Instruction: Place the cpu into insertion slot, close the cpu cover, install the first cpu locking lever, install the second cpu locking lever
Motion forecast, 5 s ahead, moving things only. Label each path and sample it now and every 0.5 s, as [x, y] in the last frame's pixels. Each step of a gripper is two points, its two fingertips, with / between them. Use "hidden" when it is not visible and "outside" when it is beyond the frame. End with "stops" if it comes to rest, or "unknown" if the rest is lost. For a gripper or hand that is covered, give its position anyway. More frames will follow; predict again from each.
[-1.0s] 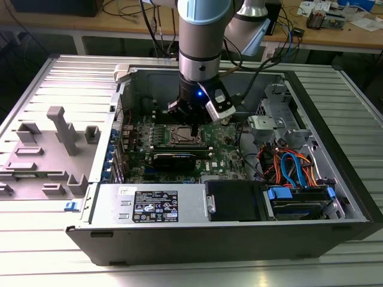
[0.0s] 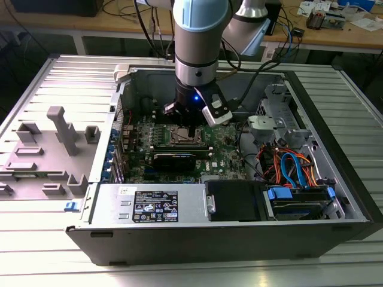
gripper: [192, 134]/[192, 134] [190, 135]/[190, 135] [189, 136]/[188, 136] [186, 137]/[186, 137] [182, 138]/[182, 138] [179, 139]/[179, 139] [177, 141]/[177, 141] [175, 142]/[175, 142] stops

